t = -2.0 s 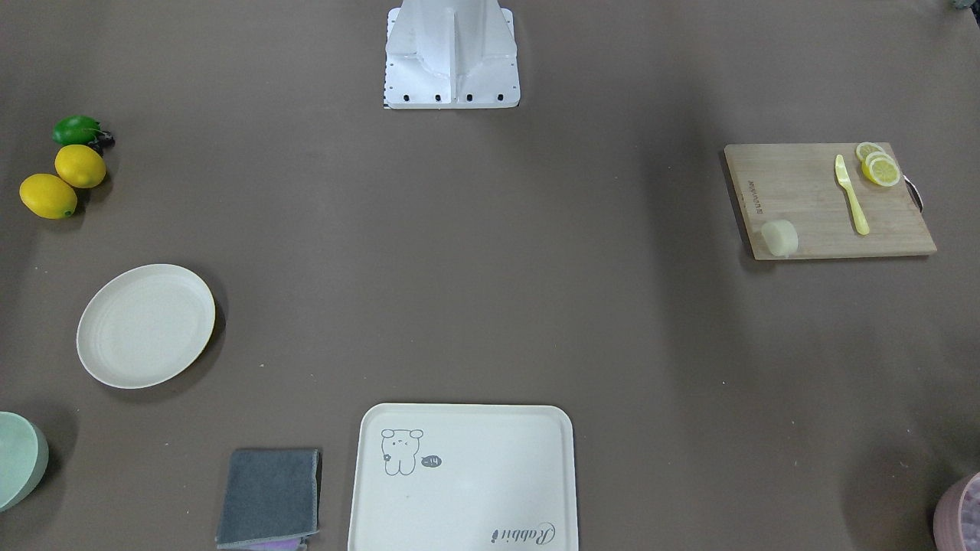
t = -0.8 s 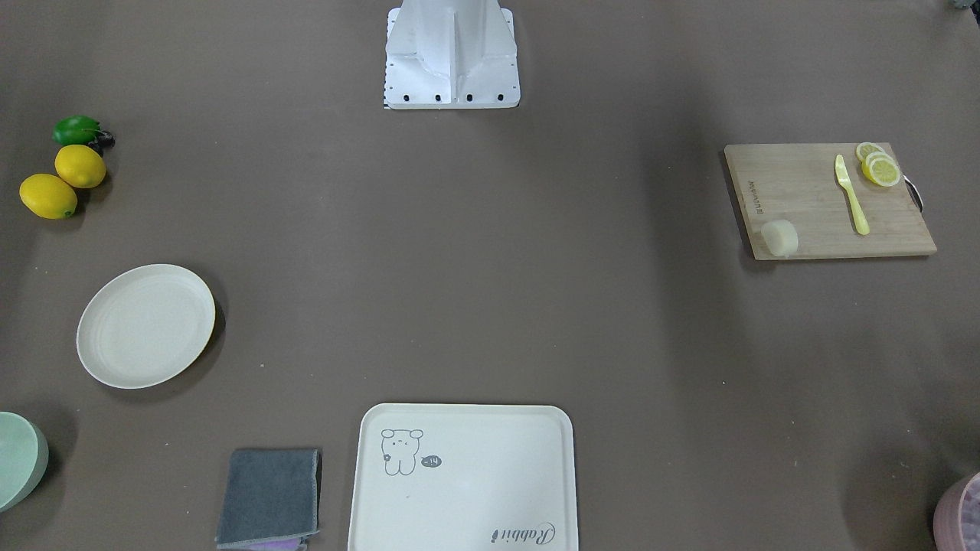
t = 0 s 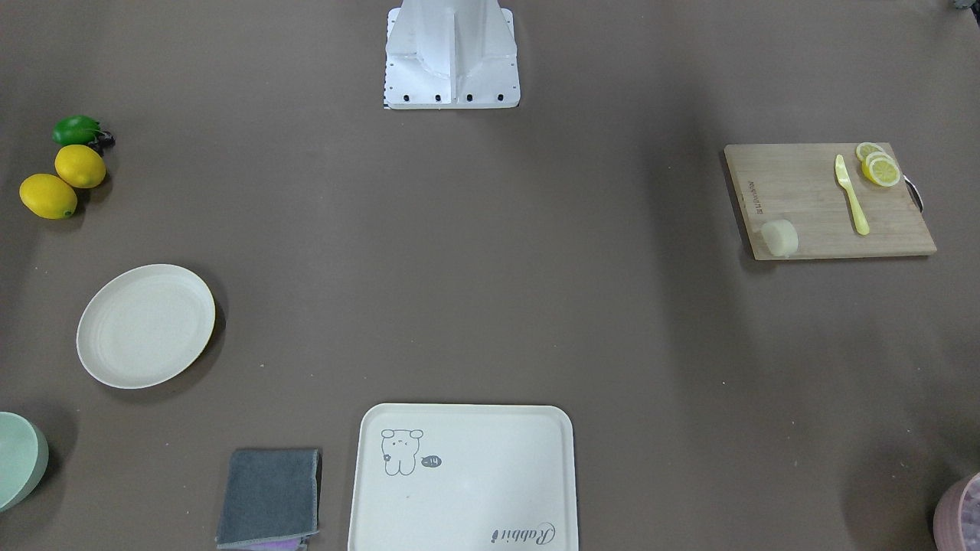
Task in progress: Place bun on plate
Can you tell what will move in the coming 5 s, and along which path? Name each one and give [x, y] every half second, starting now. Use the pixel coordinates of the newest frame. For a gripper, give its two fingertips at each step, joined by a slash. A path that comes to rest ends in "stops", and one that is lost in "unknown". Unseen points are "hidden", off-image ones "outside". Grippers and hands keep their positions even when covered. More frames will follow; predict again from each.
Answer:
robot's right gripper: outside outside outside outside outside outside outside outside [33, 295]/outside [90, 307]/[34, 316] [105, 307]/[54, 315]

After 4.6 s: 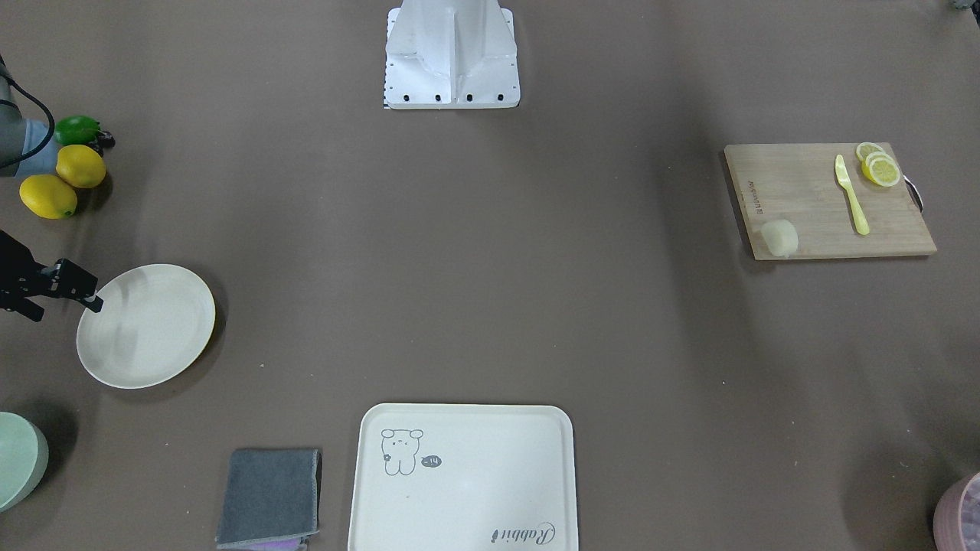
round white plate: [145, 326] [141, 320] [137, 313] [127, 311] [175, 301] [288, 281] [361, 270] [433, 259] [477, 252] [472, 251] [469, 251]
robot's left gripper: outside outside outside outside outside outside/[945, 212] [925, 233]/[873, 233] [915, 236]/[864, 236] [914, 236]/[863, 236] stops
robot's right gripper: [97, 308]/[42, 316] [103, 310]/[62, 317] [84, 319]/[76, 321] [53, 316]/[51, 317] [100, 315]/[98, 316] [228, 278]/[226, 279] [348, 242]/[346, 242] [415, 239]/[412, 239] [422, 245]/[420, 245] [416, 244]/[413, 244] [425, 244]/[399, 243]

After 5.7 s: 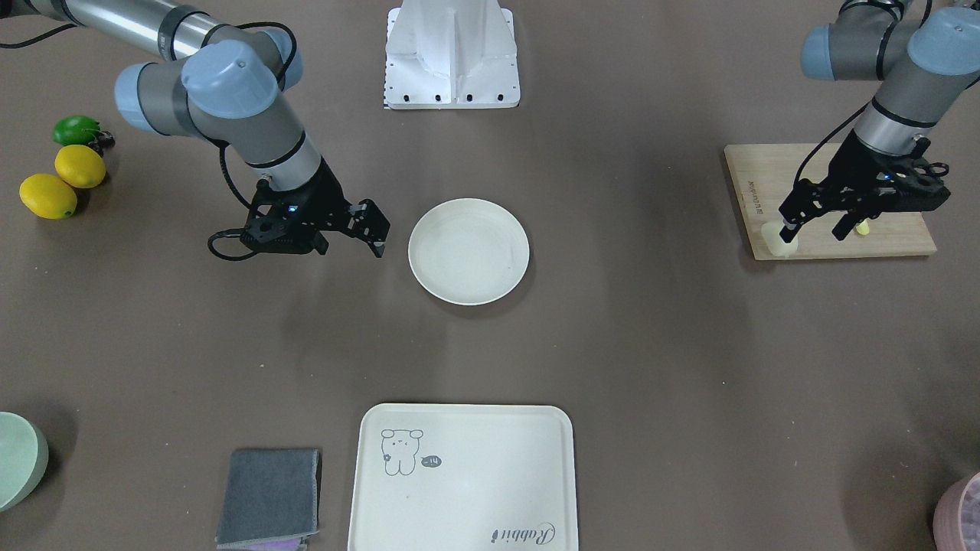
pale white bun: [779, 237] [779, 237] [779, 237] [779, 237] [781, 238] [782, 239] [782, 239] [772, 241] [725, 251] [677, 262] [606, 258]
robot's left gripper: [835, 238]/[786, 240] [809, 238]/[760, 240] [805, 232]/[757, 235] [811, 230]/[763, 233] [806, 234]/[763, 236] [796, 236]/[766, 238] [788, 238]/[771, 239] [788, 237]/[771, 238] [775, 246]/[759, 246] [718, 269]/[701, 269] [609, 255]/[590, 255]
robot's right gripper: [381, 254]/[329, 251] [345, 266]/[292, 265] [333, 269]/[280, 267] [331, 268]/[277, 266] [332, 267]/[278, 265] [333, 267]/[279, 265] [333, 267]/[279, 265] [334, 266]/[280, 265] [335, 264]/[281, 262] [314, 271]/[260, 268] [218, 285]/[160, 285]

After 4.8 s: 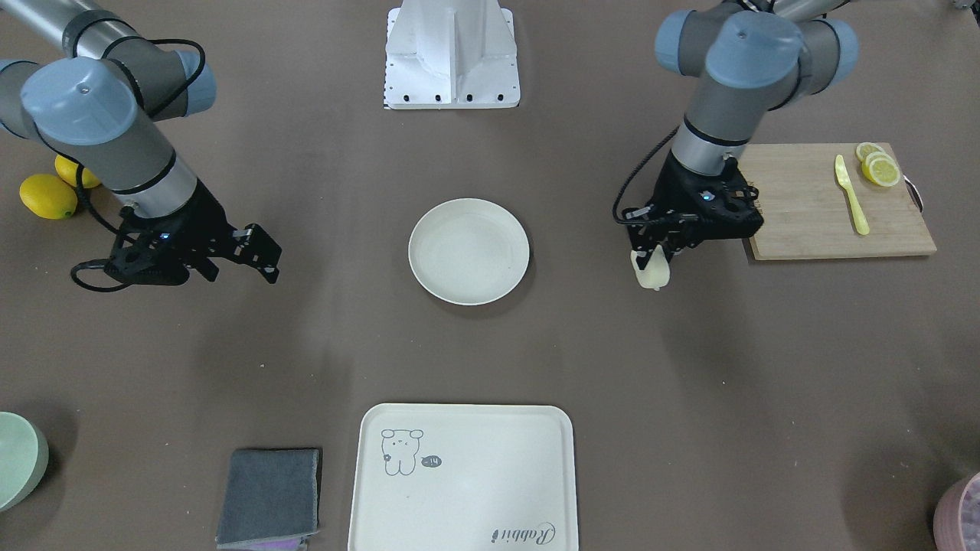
pale white bun: [651, 268] [553, 247] [506, 240] [488, 242] [470, 243] stops
robot's left gripper: [660, 265]/[642, 266] [557, 244]/[538, 245] [496, 232]/[478, 232] [484, 230]/[466, 231] [478, 242]/[458, 243] [486, 233]/[439, 234] [538, 242]/[482, 243] [615, 258]/[556, 260] [737, 268]/[675, 267] outside/[915, 269] outside
robot's right gripper: [274, 279]/[218, 277] [130, 284]/[69, 286] [3, 273]/outside outside outside outside outside outside outside outside outside

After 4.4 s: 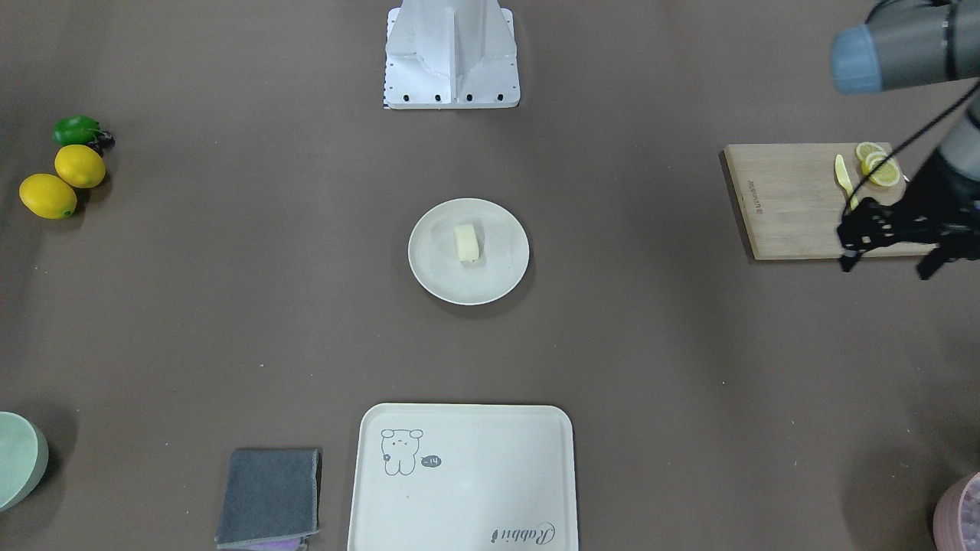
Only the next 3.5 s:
robot's left gripper: [915, 275]/[844, 268] outside outside outside outside stops

